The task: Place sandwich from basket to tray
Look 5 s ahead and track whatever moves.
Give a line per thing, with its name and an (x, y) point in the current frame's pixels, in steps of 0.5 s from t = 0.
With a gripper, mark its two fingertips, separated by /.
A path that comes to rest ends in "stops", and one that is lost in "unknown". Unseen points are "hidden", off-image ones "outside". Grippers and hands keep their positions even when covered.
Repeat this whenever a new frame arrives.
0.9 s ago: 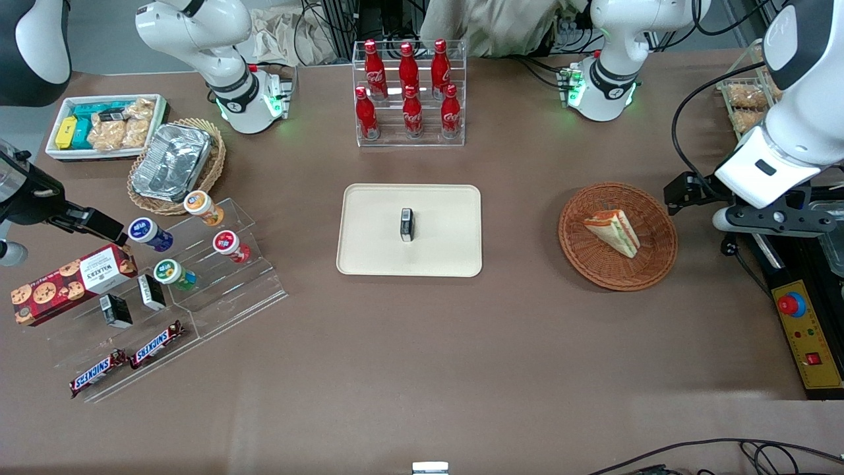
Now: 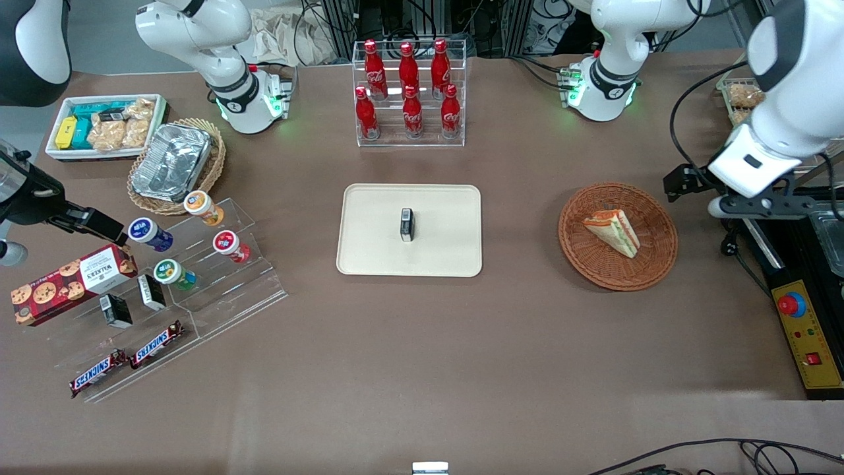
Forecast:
triangular wrapped sandwich: (613, 232) (613, 232) (613, 232) (613, 232) (613, 232) (613, 232) (626, 225) (640, 217) (647, 203) (617, 193) (551, 201)
gripper: (669, 199)/(719, 200) (648, 199)/(687, 186) (632, 214)/(663, 197) (612, 229)/(637, 209) (610, 232)/(635, 211) (615, 231)/(628, 218) (623, 230)/(628, 226) (645, 215)/(650, 211) (657, 190)/(663, 187) (625, 183)/(630, 181) (545, 182)/(551, 181)

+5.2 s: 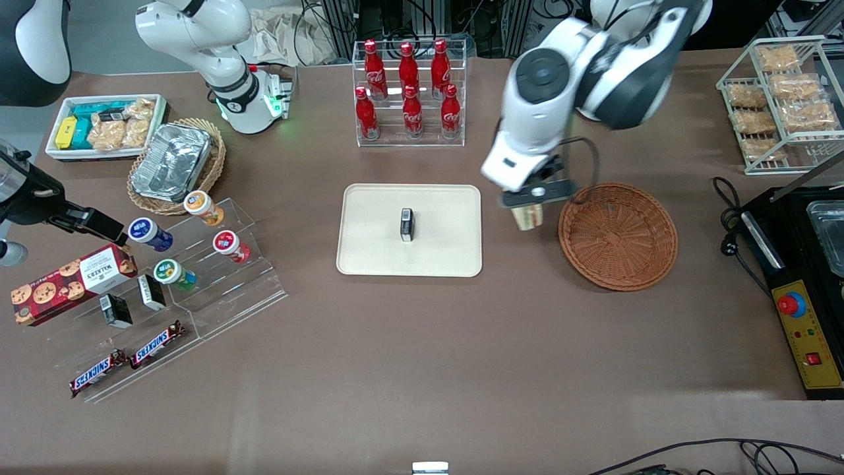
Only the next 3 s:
triangular wrapped sandwich: (526, 207) (473, 218) (456, 238) stops
gripper: (516, 189)/(521, 188) (463, 202)/(468, 201) (450, 224)/(454, 225) (450, 229)/(459, 230) (481, 220)/(517, 215) (567, 230)/(612, 218) (668, 236)/(718, 221)

